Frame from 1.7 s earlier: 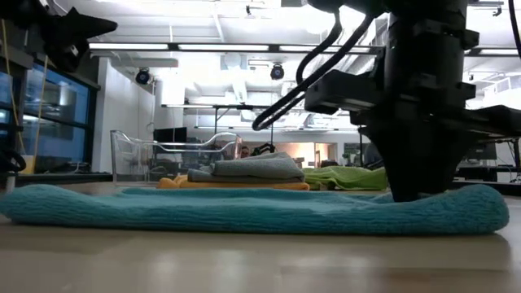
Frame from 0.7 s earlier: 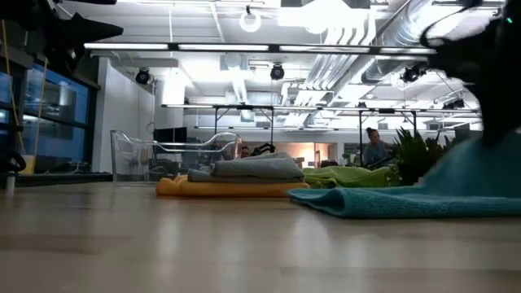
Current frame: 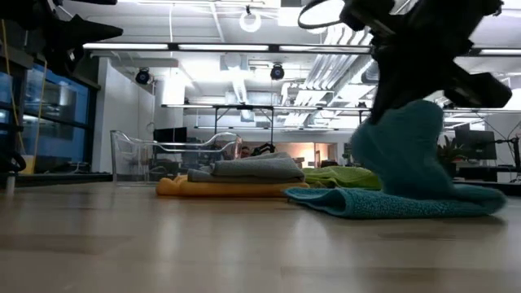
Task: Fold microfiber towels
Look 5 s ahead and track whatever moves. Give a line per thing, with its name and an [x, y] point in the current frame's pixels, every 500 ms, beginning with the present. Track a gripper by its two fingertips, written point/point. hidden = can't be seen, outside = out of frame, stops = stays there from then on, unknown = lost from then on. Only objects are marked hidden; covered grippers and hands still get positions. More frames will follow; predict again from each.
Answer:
teal towel: [401, 171] [400, 176] [399, 186] [401, 198] [401, 198] [402, 197] [401, 188] [370, 143] [288, 87] [187, 128] [228, 158]
robot's left gripper: [121, 12]/outside [122, 14]/outside [122, 14]/outside [122, 13]/outside [122, 14]/outside [122, 14]/outside [122, 14]/outside outside outside outside outside
robot's right gripper: [373, 125]/[373, 125] [358, 125]/[358, 125] [343, 113]/[367, 130] [437, 143]/[465, 147] [408, 184]/[434, 197] [415, 201]/[441, 212] [423, 202]/[424, 203] [387, 90]/[387, 90] [291, 30]/[291, 30] [210, 80]/[210, 80] [263, 143]/[263, 143]

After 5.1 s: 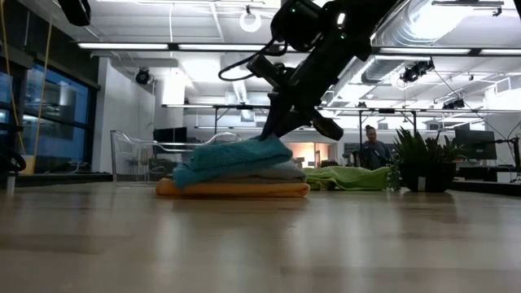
teal towel: [233, 160] [232, 173] stops
yellow towel: hidden hidden hidden hidden hidden [452, 142] [388, 150] [330, 150] [319, 146] [316, 146] [312, 146]
robot's left gripper: outside outside outside outside outside outside outside outside outside [287, 8]/[299, 17] [281, 31]/[288, 45]
robot's right gripper: [263, 143]/[263, 143] [285, 123]/[304, 136] [439, 76]/[452, 100] outside outside [492, 90]/[492, 90] [341, 33]/[341, 33] [300, 35]/[300, 35] [297, 37]/[297, 37] [293, 36]/[293, 36] [287, 38]/[287, 38]

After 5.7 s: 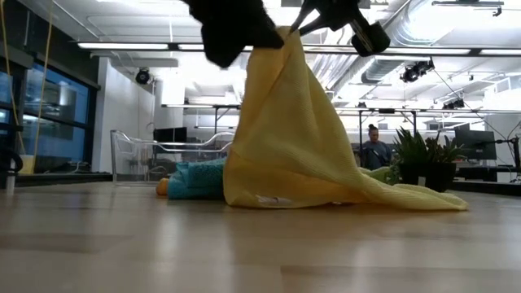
yellow towel: [305, 145] [305, 145] [304, 145] [301, 142] [300, 151] [293, 158] [290, 161] stops
robot's left gripper: [275, 13]/[283, 28] [275, 4]/[284, 18] [281, 1]/[283, 4] outside [272, 19]/[272, 19] [248, 51]/[248, 51] [253, 75]/[253, 75] stops
robot's right gripper: [287, 40]/[287, 40] [288, 42]/[288, 42] [288, 43]/[288, 43] [295, 42]/[297, 44] [399, 58]/[412, 73] [372, 51]/[376, 85] [359, 61]/[352, 87] [263, 150]/[266, 151] [221, 179]/[235, 176] [214, 195]/[225, 193] [217, 196]/[225, 194]

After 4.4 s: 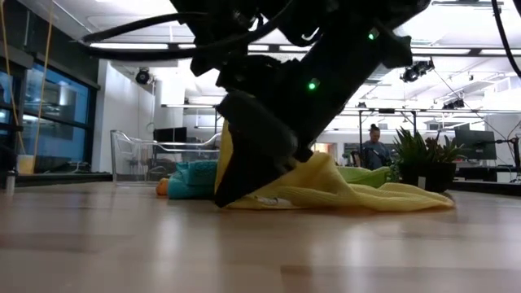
yellow towel: [289, 163] [291, 163] [293, 161] [296, 146] [291, 113] [287, 97] [285, 85] [267, 112] [260, 132] [263, 130] [258, 119]
robot's left gripper: [253, 71]/[253, 71] [253, 71]/[253, 71] [252, 72]/[252, 72] [247, 50]/[247, 50] outside outside outside outside outside outside outside
robot's right gripper: [219, 201]/[230, 197] [216, 195]/[225, 192] [224, 197]/[225, 197] [287, 78]/[287, 78] outside outside outside outside outside outside outside

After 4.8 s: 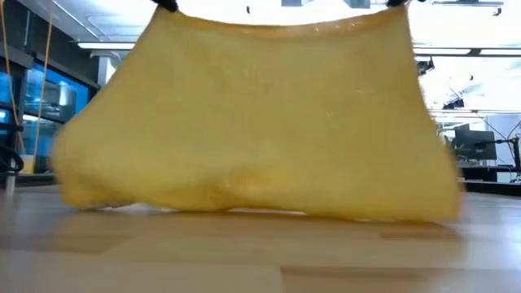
yellow towel: [265, 122] [249, 114] [234, 105] [242, 110] [260, 127] [257, 154] [254, 181] [250, 195] [246, 201] [242, 207] [240, 210]
robot's left gripper: outside outside outside outside outside [76, 117]/[76, 117] [101, 123]/[101, 123] [110, 119]/[110, 119] [110, 119]/[108, 121] [91, 93]/[78, 96] outside
robot's right gripper: [391, 7]/[391, 7] outside outside outside outside [406, 112]/[406, 112] [386, 123]/[386, 123] [379, 122]/[379, 122] [375, 120]/[382, 124] [399, 92]/[410, 102] [492, 93]/outside

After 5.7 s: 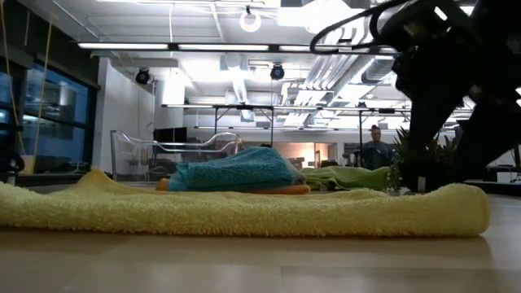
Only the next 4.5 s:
yellow towel: [240, 210] [239, 210] [237, 209] [282, 207] [415, 205] [457, 190] [445, 174] [433, 175] [425, 190] [422, 199]
robot's right gripper: [411, 150]/[449, 179] [388, 206]/[433, 229] [348, 224]/[400, 226] [391, 228]/[393, 227] outside outside [419, 135]/[419, 135] [372, 142]/[372, 142] [364, 143]/[376, 152] [408, 137]/[442, 150]

